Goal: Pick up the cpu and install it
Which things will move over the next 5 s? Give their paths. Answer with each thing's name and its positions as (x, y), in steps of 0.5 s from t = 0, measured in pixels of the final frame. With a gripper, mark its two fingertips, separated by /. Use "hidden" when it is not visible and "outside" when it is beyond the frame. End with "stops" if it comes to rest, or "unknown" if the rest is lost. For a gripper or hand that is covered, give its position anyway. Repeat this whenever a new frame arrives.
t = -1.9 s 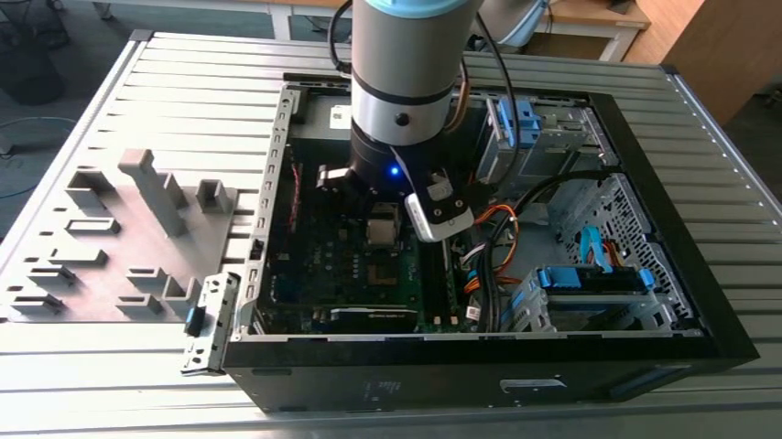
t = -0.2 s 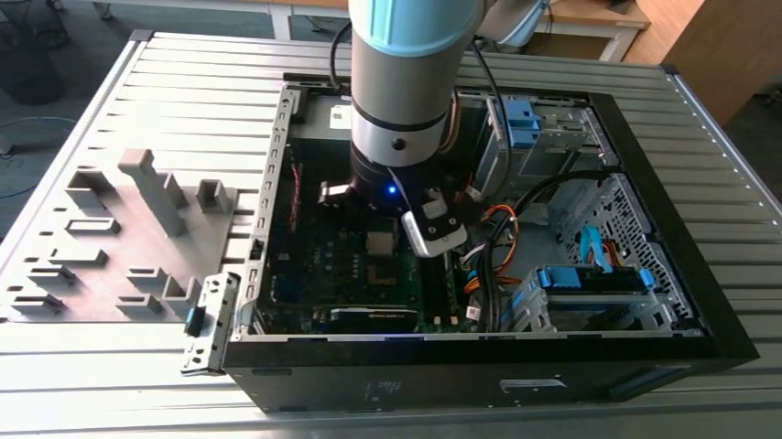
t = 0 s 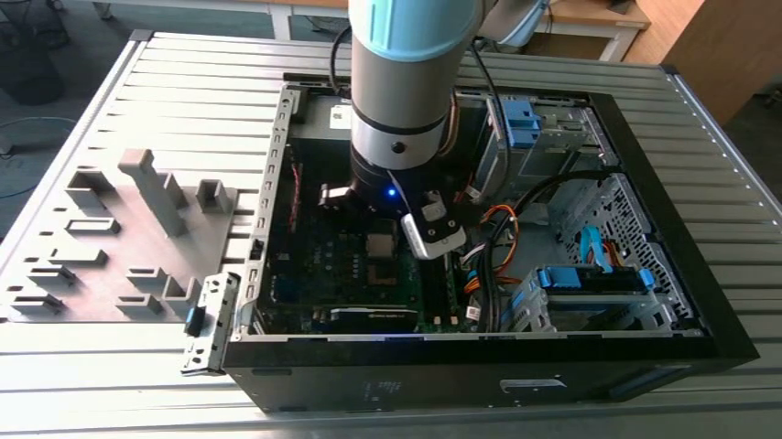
silver square CPU: (379, 245) (379, 249) (379, 253) (379, 257) (379, 261) (379, 264) stops
gripper: (398, 247)/(367, 245) (397, 251)/(367, 249) (397, 255)/(367, 254) (397, 259)/(367, 258) (397, 263)/(367, 261) (397, 266)/(367, 264) stops

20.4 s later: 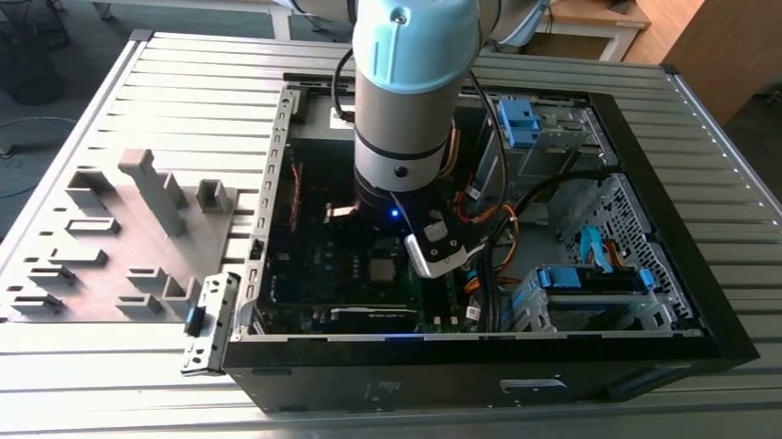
gripper: (404, 262)/(368, 261) (404, 262)/(368, 261) (398, 262)/(373, 261) (391, 262)/(380, 262) (387, 262)/(385, 262) (387, 261)/(385, 261) (387, 260)/(385, 259) stops

